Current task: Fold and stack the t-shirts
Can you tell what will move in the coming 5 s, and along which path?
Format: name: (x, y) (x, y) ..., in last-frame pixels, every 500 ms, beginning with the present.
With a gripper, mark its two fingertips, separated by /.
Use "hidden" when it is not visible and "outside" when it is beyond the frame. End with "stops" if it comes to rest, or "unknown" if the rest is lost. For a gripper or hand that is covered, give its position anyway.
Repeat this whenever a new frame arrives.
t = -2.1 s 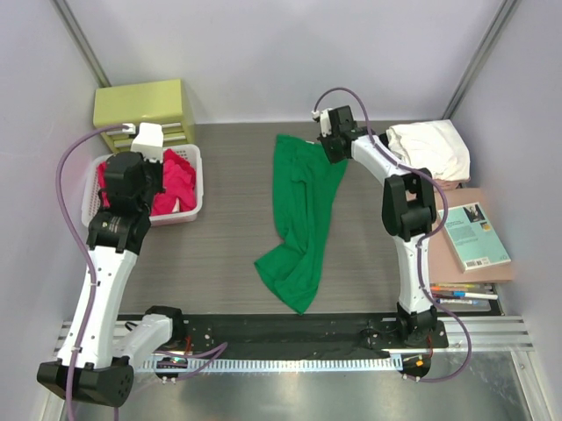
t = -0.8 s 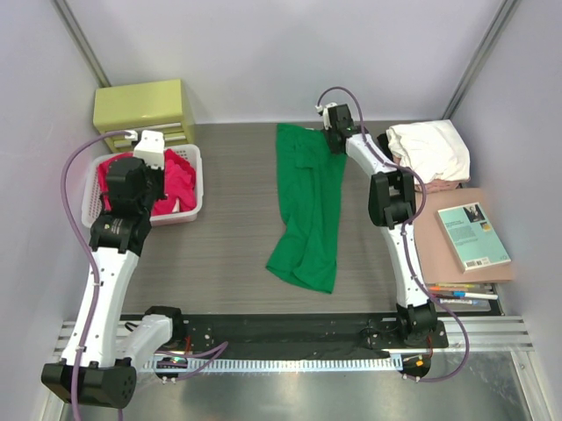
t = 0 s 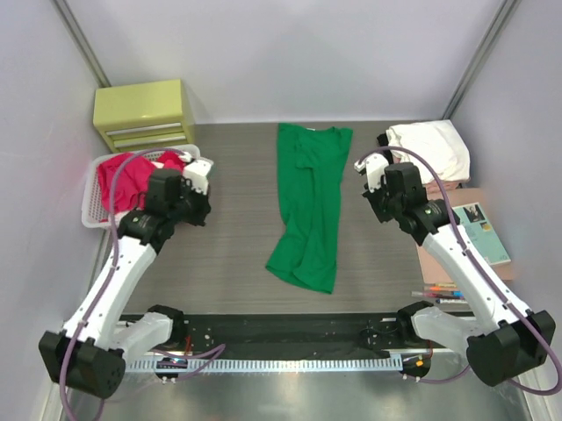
green t-shirt: (310, 208) (310, 208) (310, 208) (310, 209) (310, 213) (310, 215) (310, 215) (310, 215) (310, 215) (313, 219) (313, 219)
robot's left gripper: (211, 208)/(211, 208) (269, 253)/(269, 253) (279, 265)/(279, 265) (284, 275)/(284, 275) (290, 295)/(290, 295) (278, 251)/(278, 251) (212, 194)/(212, 194) (188, 195)/(188, 195) (186, 195)/(186, 195) (186, 195)/(186, 195) (190, 201)/(190, 201)
robot's right gripper: (377, 204)/(377, 204) (385, 207)/(385, 207) (387, 212)/(387, 212) (386, 214)/(386, 214) (373, 201)/(373, 201) (377, 196)/(377, 196) (345, 217)/(345, 217) (317, 237)/(317, 237) (312, 239)/(312, 239) (323, 255)/(323, 255) (327, 223)/(327, 223)

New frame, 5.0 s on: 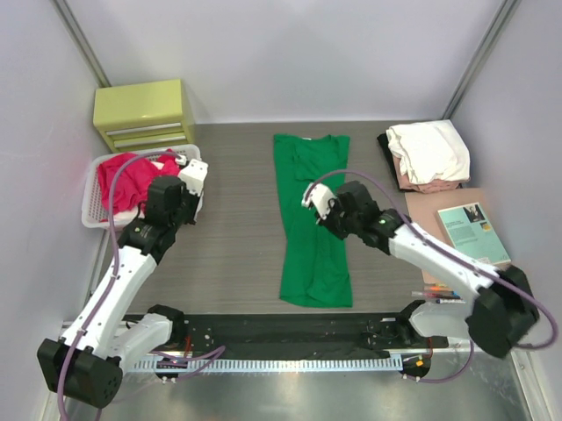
robot's left gripper: (190, 201)/(190, 201) (196, 207)/(196, 207) (218, 186)/(229, 191) (257, 213)/(274, 219) (266, 211)/(276, 207) (251, 226)/(268, 230) (255, 238)/(274, 243) (277, 252)/(294, 257) (288, 259)/(304, 264) (276, 249)/(294, 258) (249, 208)/(271, 227)
robot's right gripper: (327, 223)/(327, 223) (329, 192)/(339, 182) (341, 157)/(360, 145) (341, 196)/(361, 187) (346, 196)/(358, 194) (354, 230)/(371, 221) (348, 245)/(364, 235) (339, 252)/(353, 243) (337, 252)/(352, 243) (339, 252)/(354, 243) (353, 247)/(366, 226)

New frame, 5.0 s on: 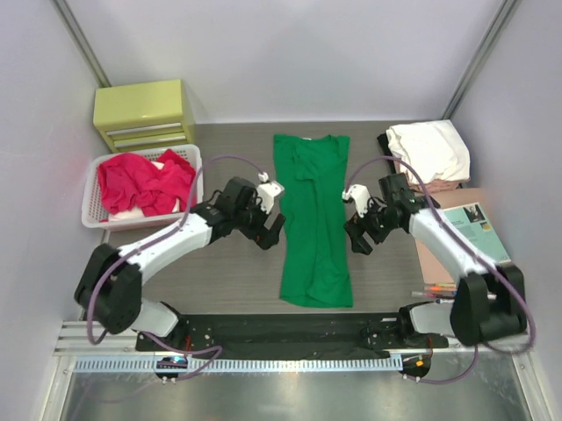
green t-shirt: (313, 219) (313, 219) (313, 219) (313, 219) (313, 221) (313, 223) (313, 223) (313, 223) (312, 226) (311, 236) (309, 230)
robot's left gripper: (256, 221)/(277, 240) (167, 178)/(201, 187) (128, 190)/(164, 190) stops
robot's right gripper: (353, 250)/(366, 231) (331, 286)/(335, 259) (304, 301)/(299, 272) (317, 319)/(310, 287) (313, 319)/(308, 299) (312, 323)/(305, 294) (307, 315)/(302, 288) (303, 315)/(297, 285) (308, 312)/(303, 284) (306, 307)/(306, 306) (303, 293)/(303, 291)

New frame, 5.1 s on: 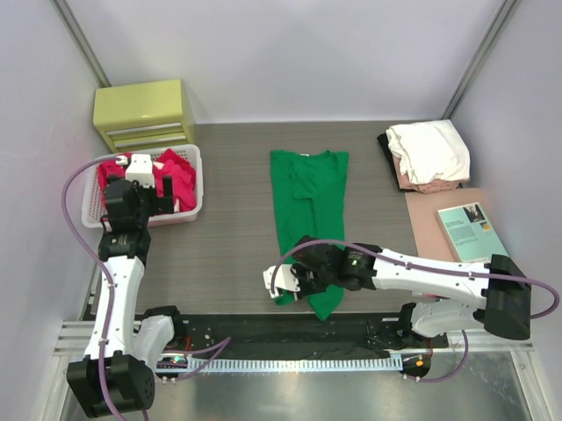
green t-shirt: (309, 229) (309, 221) (309, 213) (308, 209) (308, 207) (308, 205) (309, 201) (309, 198) stops
robot's left gripper: (131, 191)/(166, 192) (133, 191)/(168, 192) (136, 193)/(170, 194) (138, 195)/(172, 197) (139, 196)/(173, 198) (140, 196)/(174, 199) (141, 197)/(175, 200) (143, 199)/(176, 202) (144, 199)/(178, 202) (147, 202)/(180, 205) (148, 202)/(181, 205)
robot's right gripper: (299, 285)/(298, 283) (306, 265)/(306, 263) (297, 245)/(297, 244) (292, 236)/(292, 235) (295, 227)/(295, 226) (302, 217)/(302, 216) (300, 213)/(300, 212) (300, 203)/(301, 201) (302, 212)/(308, 186) (332, 191)/(332, 191) (340, 242)/(340, 242)

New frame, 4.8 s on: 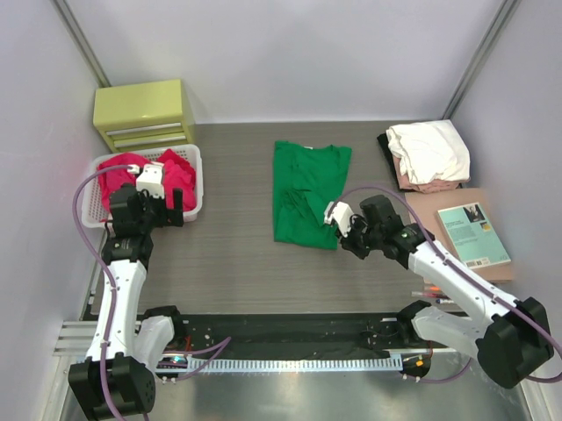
robot's right gripper: (343, 246)/(343, 246) (327, 230)/(327, 230) (305, 226)/(305, 226) (314, 215)/(314, 215) (318, 194)/(318, 194) (320, 195)/(320, 195) (326, 212)/(335, 196) (324, 222)/(332, 208) (324, 214)/(324, 214) (321, 216)/(329, 200) (317, 210)/(325, 196)

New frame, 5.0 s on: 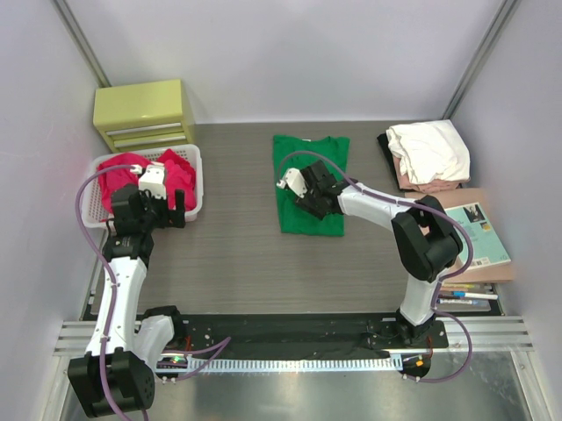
robot's right gripper: (317, 210)/(325, 196) (325, 198)/(325, 198) (332, 171)/(334, 169) (335, 183)/(353, 164) (332, 187)/(332, 187) (306, 198)/(306, 198) (329, 167)/(329, 167) (350, 161)/(350, 161) (353, 150)/(353, 150) (333, 155)/(333, 155) (287, 188)/(298, 180)

